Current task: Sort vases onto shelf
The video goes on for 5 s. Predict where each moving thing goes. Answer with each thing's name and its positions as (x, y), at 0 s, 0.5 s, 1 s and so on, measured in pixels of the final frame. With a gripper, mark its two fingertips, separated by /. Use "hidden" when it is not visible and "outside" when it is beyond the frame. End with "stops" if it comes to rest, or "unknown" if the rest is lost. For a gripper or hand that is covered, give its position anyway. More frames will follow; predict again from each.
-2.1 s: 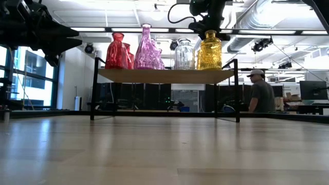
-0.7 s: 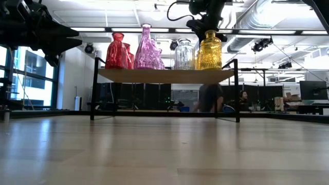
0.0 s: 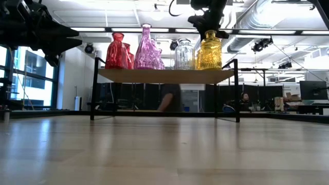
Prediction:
robot's right gripper: (201, 51)/(201, 51) (201, 43)/(201, 43) (187, 27)/(187, 27) (171, 10)/(171, 10) outside (165, 16)/(165, 16) (156, 21)/(156, 21) (161, 37)/(161, 37) (163, 46)/(163, 46) (163, 49)/(163, 49) (163, 49)/(163, 49)

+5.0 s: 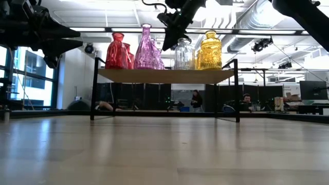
robot's right gripper: (163, 49)/(163, 49) (161, 49)/(161, 49) (161, 49)/(161, 49) (164, 51)/(164, 51) (161, 52)/(161, 52) (159, 53)/(159, 53) (160, 54)/(160, 54) (159, 56)/(159, 56) (157, 55)/(157, 55) (157, 56)/(157, 56) (163, 52)/(163, 52)

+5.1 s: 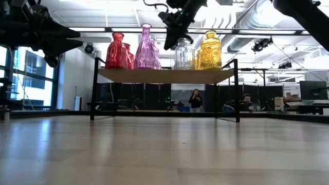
robot's right gripper: (164, 49)/(164, 49) (175, 28)/(175, 28) outside outside outside outside outside (252, 6)/(252, 6) (250, 26)/(250, 26) (249, 41)/(249, 41) (249, 47)/(249, 47)

